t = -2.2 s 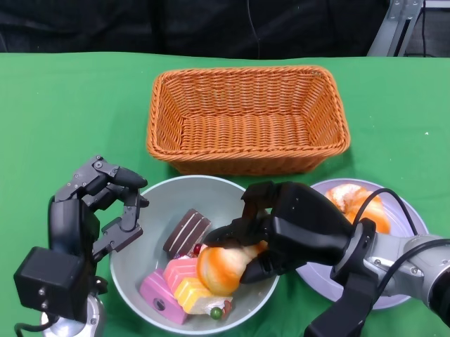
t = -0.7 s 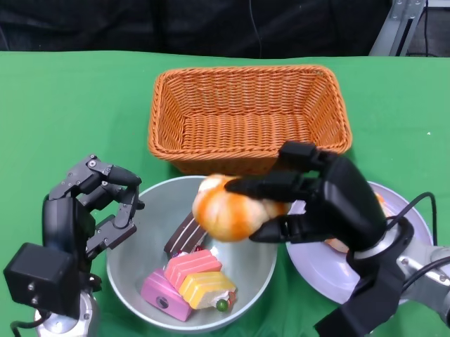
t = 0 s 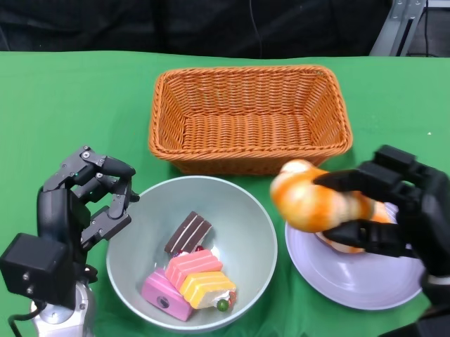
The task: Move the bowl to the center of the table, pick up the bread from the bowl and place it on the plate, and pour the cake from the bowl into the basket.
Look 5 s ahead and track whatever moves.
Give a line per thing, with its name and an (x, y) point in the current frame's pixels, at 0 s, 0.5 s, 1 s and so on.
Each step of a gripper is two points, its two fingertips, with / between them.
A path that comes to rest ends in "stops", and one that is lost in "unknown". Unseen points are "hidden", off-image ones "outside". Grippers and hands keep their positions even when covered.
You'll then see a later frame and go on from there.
orange glazed ring bread: (322, 197) (363, 210) (377, 226) (372, 235) (364, 236) (355, 237) (351, 233) (354, 231) stops
pale orange-striped ring bread: (353, 218) (353, 218) (353, 218) (353, 218) (348, 213) (342, 208) (339, 204) stops
purple plate: (360, 244) (360, 244) (360, 244) (360, 244) (356, 239) (351, 234) (349, 230) stops
left gripper: (127, 176)/(134, 171) (119, 171)/(126, 166) (116, 167)/(123, 163) (115, 170)/(123, 165) (113, 170)/(122, 165) (112, 169)/(120, 165) (113, 170)/(121, 166) (113, 171)/(122, 166) (113, 172)/(121, 168) (113, 174)/(120, 169) (113, 176)/(120, 171)
right gripper: (323, 234)/(314, 181) (357, 246)/(355, 194) (368, 260)/(367, 210) (364, 269)/(360, 221) (365, 276)/(354, 226) (367, 281)/(348, 230) (366, 283)/(346, 227) (362, 277)/(350, 229) (354, 267)/(347, 220) (345, 257)/(342, 208) (336, 246)/(337, 195)

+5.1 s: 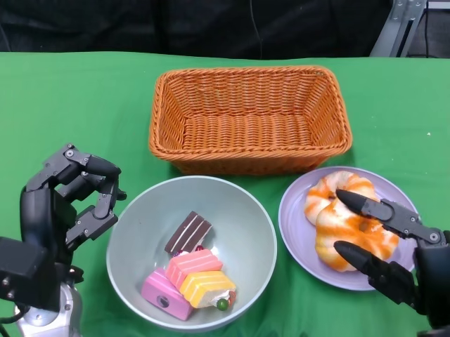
pale blue-green bowl: (192, 254) (192, 254) (192, 254) (192, 254) (192, 254) (192, 254) (192, 254) (188, 253) (183, 252) stops
left gripper: (113, 176)/(120, 171) (119, 182)/(124, 178) (122, 188)/(126, 184) (127, 207)/(140, 178) (112, 247)/(142, 192) (98, 274)/(139, 231) (89, 290)/(137, 267) (95, 291)/(136, 286) (98, 297)/(138, 289) (102, 305)/(142, 296) (108, 305)/(147, 296)
right gripper: (335, 244)/(336, 192) (343, 237)/(336, 211) (347, 233)/(334, 229) (344, 230)/(332, 225) (342, 227)/(329, 221) (341, 223)/(328, 218) (341, 221)/(327, 215) (339, 223)/(326, 217) (334, 226)/(322, 220) (330, 228)/(320, 221) (332, 230)/(320, 224)

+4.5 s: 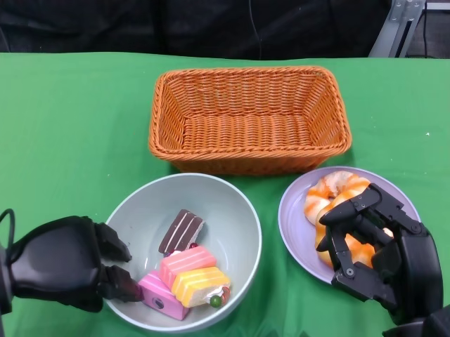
pale blue-green bowl: (181, 252) (183, 251) (186, 249) (190, 246) (192, 238) (191, 216) (190, 192) (197, 169) (227, 143) (263, 117) (278, 103)
chocolate cake slice: (181, 234) (183, 233) (180, 233) (179, 232) (179, 229) (178, 210) (178, 187) (185, 164) (212, 141) (244, 122) (258, 113)
salmon pink striped cake slice: (187, 265) (188, 264) (190, 262) (193, 259) (194, 253) (194, 232) (195, 209) (202, 187) (230, 163) (262, 138) (277, 121)
yellow cake slice: (200, 287) (202, 285) (207, 282) (213, 274) (217, 265) (218, 243) (220, 218) (227, 198) (257, 171) (290, 138) (303, 115)
magenta cake slice: (164, 295) (167, 293) (172, 292) (180, 289) (184, 280) (185, 260) (185, 236) (191, 217) (220, 190) (252, 159) hidden
left gripper: (102, 305)/(142, 296) (108, 305)/(147, 296) (115, 309)/(153, 300) (128, 309)/(163, 301) (139, 298)/(162, 290) (143, 278)/(161, 269) (146, 257)/(160, 247) (152, 238)/(164, 231) (180, 213)/(191, 200) (218, 185)/(229, 156) (239, 169)/(250, 131)
right gripper: (330, 228)/(320, 221) (332, 230)/(320, 224) (332, 230)/(321, 224) (333, 230)/(321, 224) (331, 232)/(320, 226) (331, 229)/(319, 222) (330, 224)/(319, 218) (329, 221)/(317, 214) (321, 229)/(309, 222) (311, 238)/(300, 232) (303, 246)/(291, 239)

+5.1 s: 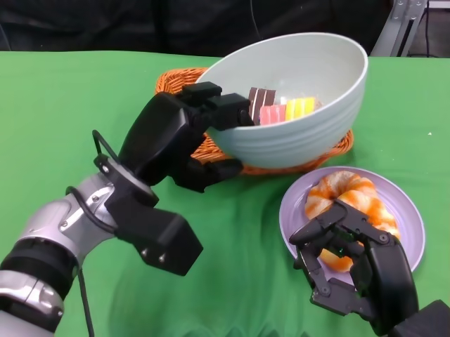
pale blue-green bowl: (280, 100) (292, 79) (307, 61) (305, 46) (296, 44) (295, 39) (286, 43) (275, 45) (270, 47) (274, 43) (279, 39)
chocolate cake slice: (261, 112) (271, 93) hidden hidden hidden hidden hidden hidden hidden hidden hidden
salmon pink striped cake slice: (279, 118) (290, 95) hidden hidden hidden hidden hidden hidden hidden hidden hidden
yellow cake slice: (305, 111) (315, 85) hidden hidden hidden hidden hidden (222, 118) hidden hidden hidden
left gripper: (242, 166)/(253, 126) (258, 146)/(267, 101) (280, 125)/(281, 72) (299, 104)/(288, 45) (306, 85)/(281, 32) (309, 69)/(273, 20) (296, 63)/(257, 19) (282, 52)/(241, 18) (276, 44)/(232, 18) (279, 29)/(232, 13) (283, 13)/(234, 8)
right gripper: (302, 248)/(290, 241) (299, 253)/(287, 246) (298, 258)/(285, 251) (297, 261)/(284, 254) (297, 263)/(283, 256) (297, 266)/(283, 259) (296, 269)/(282, 263) (295, 270)/(281, 264) stops

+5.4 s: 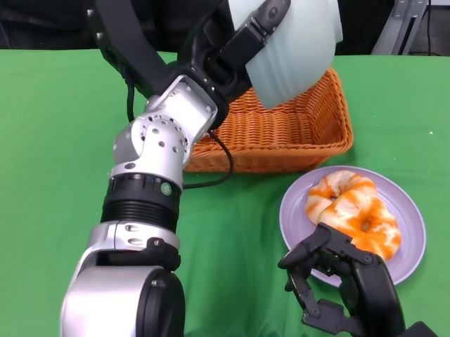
pale blue-green bowl: (283, 35) (283, 38) (281, 39) (281, 41) (292, 34) (297, 8) (291, 25) (233, 7) (177, 42) (181, 119) (184, 196)
magenta cake slice: hidden (245, 107) (237, 114) stops
left gripper: (287, 0)/(236, 4) (283, 0)/(233, 5) (277, 0)/(229, 7) (274, 0)/(228, 9) (297, 1)/(250, 0) (309, 42)/(267, 14) (274, 88)/(274, 30) (216, 84)/(225, 46) (160, 126)/(172, 106) (146, 190)/(158, 179) (133, 254)/(145, 251)
right gripper: (291, 270)/(278, 265) (291, 271)/(278, 265) (291, 271)/(278, 265) (291, 271)/(278, 265) (291, 271)/(278, 265) (291, 271)/(278, 265) (292, 269)/(278, 263) (290, 264)/(277, 258) (290, 261)/(277, 254) stops

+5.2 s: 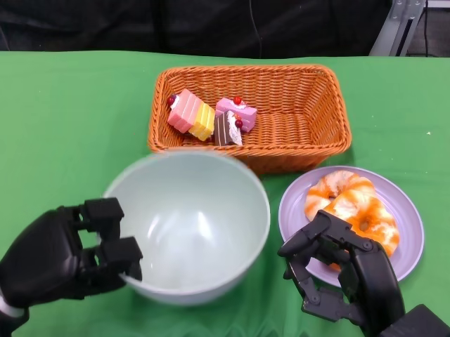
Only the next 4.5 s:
pale blue-green bowl: (186, 227) (184, 237) (188, 241) (197, 235) stops
left gripper: (128, 279)/(140, 280) (130, 294)/(139, 295) (137, 299)/(148, 302) (147, 292)/(161, 294) (144, 303)/(180, 276) (136, 319)/(184, 233) (141, 260)/(163, 164) (159, 180)/(154, 137) (165, 201)/(174, 198) (161, 226)/(172, 225)
right gripper: (290, 260)/(278, 253) (291, 260)/(279, 254) (292, 260)/(280, 254) (292, 260)/(280, 253) (291, 260)/(279, 254) (292, 261)/(279, 254) (291, 261)/(278, 255) (296, 256)/(283, 249) (306, 238)/(294, 231) (312, 223)/(300, 216)

